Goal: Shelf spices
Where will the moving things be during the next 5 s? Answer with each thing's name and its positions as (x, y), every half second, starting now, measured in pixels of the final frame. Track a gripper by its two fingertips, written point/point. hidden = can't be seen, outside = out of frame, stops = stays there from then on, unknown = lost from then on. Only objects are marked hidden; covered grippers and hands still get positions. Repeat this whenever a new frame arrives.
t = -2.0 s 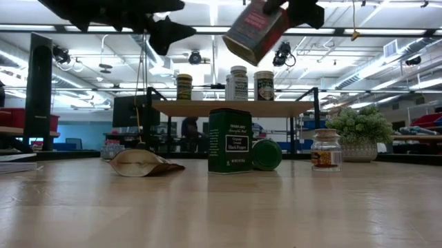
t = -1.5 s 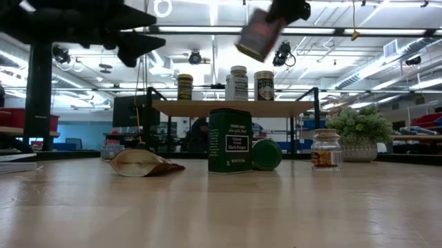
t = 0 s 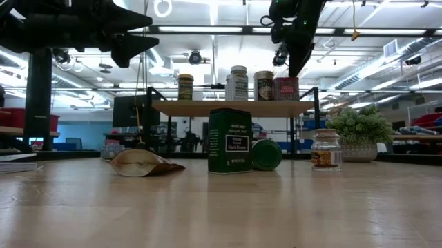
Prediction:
dark round spice canister with pale lid: (264, 87) (264, 87) (264, 87) (261, 87) (256, 86) stops
robot's left gripper: (160, 41)/(153, 22) (160, 42)/(153, 23) (160, 45)/(153, 26) (160, 45)/(153, 26) (160, 49)/(155, 31) (160, 49)/(155, 31) (160, 51)/(155, 33) (159, 54)/(154, 38) stops
robot's right gripper: (289, 77)/(291, 79) (282, 66)/(286, 67) (278, 66)/(280, 66) (271, 81)/(271, 81) (270, 79)/(270, 79) (273, 62)/(273, 62) (252, 76)/(252, 76) (243, 72)/(243, 72) (233, 87)/(233, 87) (245, 88)/(245, 88) (250, 92)/(250, 92)

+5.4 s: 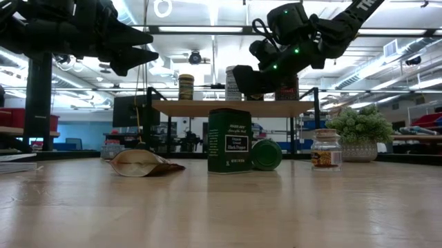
green black pepper tin: (230, 141) (230, 141) (230, 141) (230, 141) (230, 141) (230, 141) (230, 141) (230, 141) (231, 141) (241, 131) (263, 105)
robot's right gripper: (244, 94)/(244, 94) (247, 77)/(247, 77) (274, 52)/(274, 52) (286, 79)/(286, 79) (280, 75)/(280, 76) (256, 84)/(256, 84) (245, 60)/(241, 66) (244, 90)/(223, 87) (242, 120)/(220, 117) (237, 115)/(226, 114) (263, 58)/(257, 59)

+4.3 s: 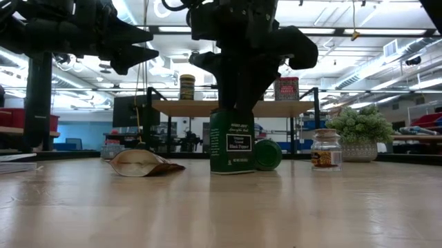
green black pepper tin: (232, 141) (254, 116) (276, 90) (290, 82) (295, 85) stops
robot's right gripper: (235, 120)/(224, 119) (249, 76)/(241, 77) (274, 59)/(271, 60) (291, 73)/(289, 74) (294, 73)/(290, 75) (295, 59)/(293, 61) (307, 28)/(307, 29) outside (305, 47)/(305, 47) (285, 97)/(285, 97) (291, 97)/(291, 97)

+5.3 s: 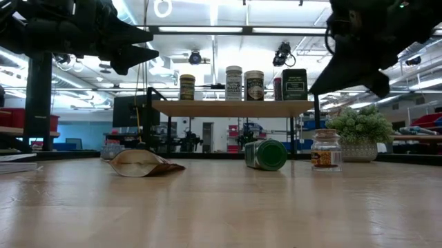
glass jar with cork lid: (326, 150) (326, 150) (326, 150) (326, 150) (325, 150) (316, 149) (300, 150) stops
robot's right gripper: (311, 94)/(311, 94) (353, 90)/(353, 90) (335, 110)/(339, 110) (312, 114)/(334, 118) (319, 139)/(343, 140) (310, 141)/(328, 141) (310, 140)/(321, 140) (308, 117)/(321, 120) (281, 90)/(293, 95) (277, 88)/(289, 94) (278, 88)/(293, 96)

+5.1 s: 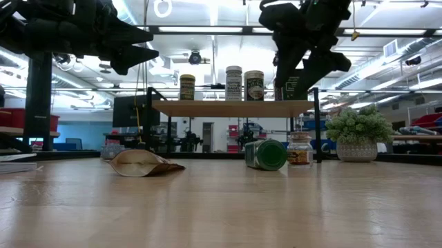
glass jar with cork lid: (300, 150) (300, 150) (300, 150) (300, 150) (296, 146) (289, 119) (265, 75) (261, 82) (257, 82) (256, 83) (254, 87)
robot's right gripper: (277, 88)/(294, 97) (260, 76)/(290, 96) (279, 95)/(312, 108) (284, 144)/(313, 148) (287, 149)/(303, 151) (283, 117)/(296, 122) (257, 64)/(264, 69) (260, 78)/(265, 81) (254, 76)/(260, 80) stops

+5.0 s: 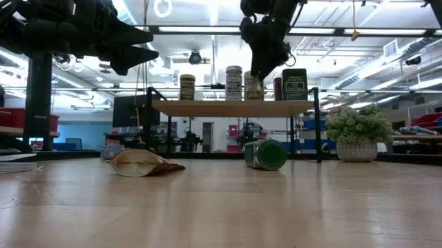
robot's left gripper: (159, 55)/(154, 39) (159, 55)/(154, 38) (159, 55)/(154, 39) (159, 54)/(154, 37) (159, 55)/(152, 34) (169, 63)/(163, 44) (175, 81)/(170, 63) (173, 85)/(169, 66) (194, 108)/(190, 97) (234, 127)/(234, 135) (252, 103)/(249, 110)
robot's right gripper: (252, 76)/(259, 80) (250, 72)/(258, 77) (258, 62)/(267, 70) (260, 50)/(267, 53) (281, 113)/(293, 109) (301, 123)/(322, 128) (297, 146)/(316, 159) (303, 161)/(323, 174) (289, 149)/(315, 174) (295, 157)/(316, 175) (299, 161)/(315, 174)

